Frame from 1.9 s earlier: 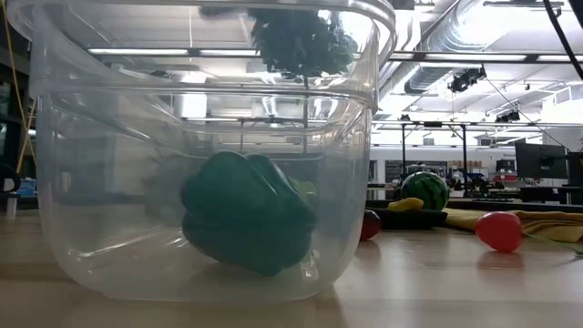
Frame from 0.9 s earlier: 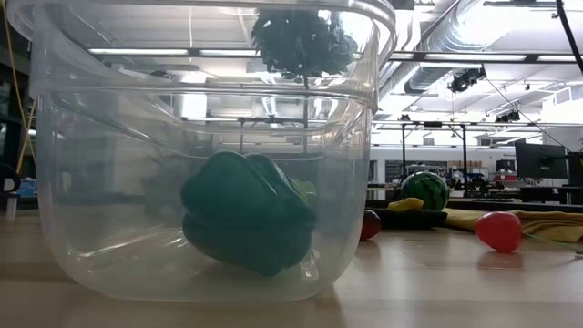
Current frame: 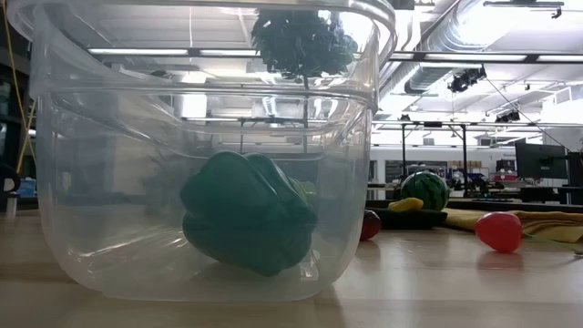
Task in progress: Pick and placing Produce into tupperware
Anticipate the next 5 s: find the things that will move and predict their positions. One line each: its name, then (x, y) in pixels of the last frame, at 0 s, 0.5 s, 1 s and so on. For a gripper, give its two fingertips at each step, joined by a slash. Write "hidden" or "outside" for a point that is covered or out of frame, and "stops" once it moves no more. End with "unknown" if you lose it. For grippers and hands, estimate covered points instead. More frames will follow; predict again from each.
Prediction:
robot's right gripper: outside outside/(424, 8) (480, 2)/(468, 33) (484, 64)/(476, 79) (466, 74)/(454, 92) (433, 111)/(430, 127) (418, 149)/(427, 160) (407, 147)/(432, 164) (404, 147)/(448, 168) (392, 140)/(439, 165) (395, 110)/(441, 133)

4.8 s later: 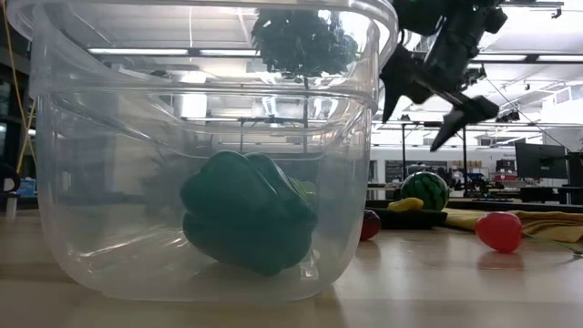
robot's right gripper: (383, 122)/(429, 148) (410, 97)/(460, 114) (408, 119)/(462, 132) (395, 132)/(445, 138) (388, 149)/(438, 151) (390, 150)/(439, 151) (383, 150)/(431, 153) (387, 170)/(437, 168) (394, 176)/(443, 171) (387, 152)/(435, 154) (401, 160)/(452, 164)

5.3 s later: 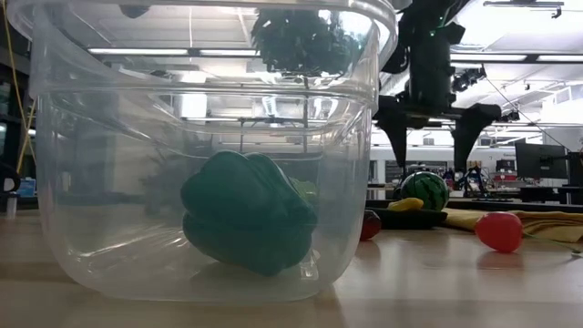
toy watermelon: (424, 194) (424, 194) (424, 194) (424, 194) (424, 194) (424, 194) (424, 194) (420, 169) (415, 137) (405, 97) (404, 13)
robot's right gripper: (402, 169)/(456, 173) (396, 176)/(451, 182) (394, 192)/(450, 196) (398, 197)/(449, 200) (399, 202)/(450, 205) (403, 202)/(447, 205) (405, 202)/(445, 205) (404, 190)/(445, 194) (399, 155)/(439, 166) (383, 87)/(416, 117) outside/(398, 43)

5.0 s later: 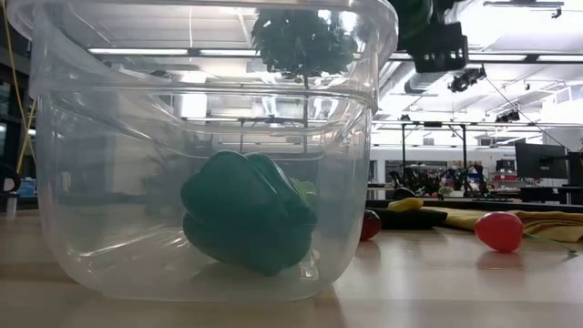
toy watermelon: (404, 13) hidden hidden hidden hidden hidden hidden (266, 0) (267, 0) (265, 22) (263, 60)
robot's right gripper: outside/(398, 43) outside outside outside outside outside outside outside/(270, 24) outside/(281, 35) outside/(278, 63) (258, 69)/(278, 115)

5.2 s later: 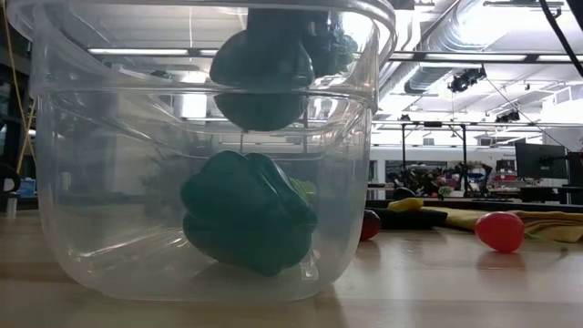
toy watermelon: (262, 78) (256, 72) (250, 67) (248, 63) (247, 60) (246, 58) (237, 76) (198, 179) (201, 189) stops
green bell pepper: (249, 213) (249, 213) (249, 213) (249, 213) (249, 213) (249, 213) (254, 214) (283, 215) (267, 217) stops
robot's right gripper: (257, 80)/(274, 123) (251, 75)/(265, 120) (250, 67)/(261, 116) (247, 64)/(257, 115) (252, 54)/(257, 111) (247, 47)/(252, 110) (250, 36)/(253, 108) (246, 31)/(255, 114) (233, 39)/(248, 113) (241, 12)/(257, 69) (294, 23)/(300, 54)

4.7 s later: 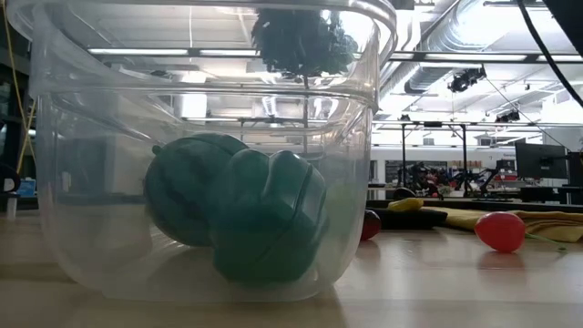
robot's right gripper: (264, 18)/(276, 60) (294, 23)/(300, 51) (300, 23)/(307, 45) (296, 9)/(307, 32) outside/(278, 8) outside outside (399, 34)/(411, 69) (409, 111)/(428, 130) (387, 135)/(415, 149) (389, 166)/(415, 172)

